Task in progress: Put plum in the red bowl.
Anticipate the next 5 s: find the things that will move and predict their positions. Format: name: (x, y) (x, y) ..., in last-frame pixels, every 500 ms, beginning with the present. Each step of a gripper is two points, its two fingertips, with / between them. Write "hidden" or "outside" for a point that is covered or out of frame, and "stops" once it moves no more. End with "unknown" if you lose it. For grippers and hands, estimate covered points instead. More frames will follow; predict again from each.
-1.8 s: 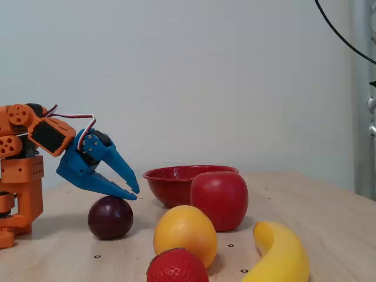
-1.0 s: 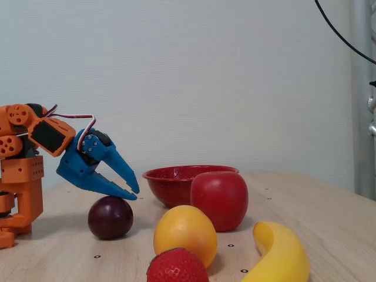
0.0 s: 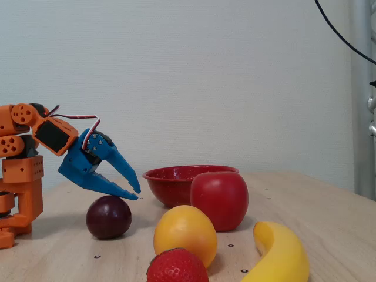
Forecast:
blue robot gripper: (137, 199)/(140, 193) (128, 187)/(131, 182) (102, 177)/(116, 170) (79, 186)/(140, 163) (88, 203)/(155, 183) (81, 215)/(153, 197) (75, 226)/(150, 211) (73, 234)/(150, 219) (76, 238)/(155, 220) (78, 239)/(152, 223) (80, 239)/(144, 229)

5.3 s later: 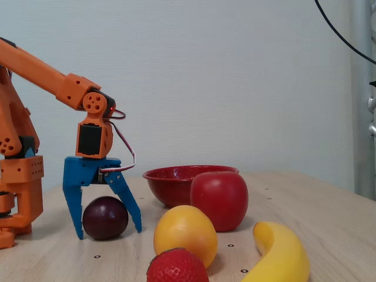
dark purple plum: (105, 218) (106, 218) (112, 217) (133, 165) (169, 116) (173, 124) (163, 148) (184, 170) (204, 183) (211, 184) (207, 184)
blue robot gripper: (81, 239)/(140, 232) (82, 239)/(140, 232) (87, 238)/(144, 232) (111, 187)/(167, 177) (161, 141)/(201, 114) (172, 147)/(195, 114) (159, 170)/(182, 142) (162, 171)/(187, 138) (167, 156)/(184, 131) (168, 136)/(171, 130) (150, 173)/(154, 167)

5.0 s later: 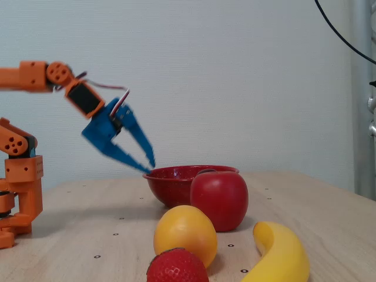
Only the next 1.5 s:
blue robot gripper: (150, 173)/(154, 167) (140, 193)/(143, 187) (140, 194)/(142, 188) (133, 203)/(136, 197)

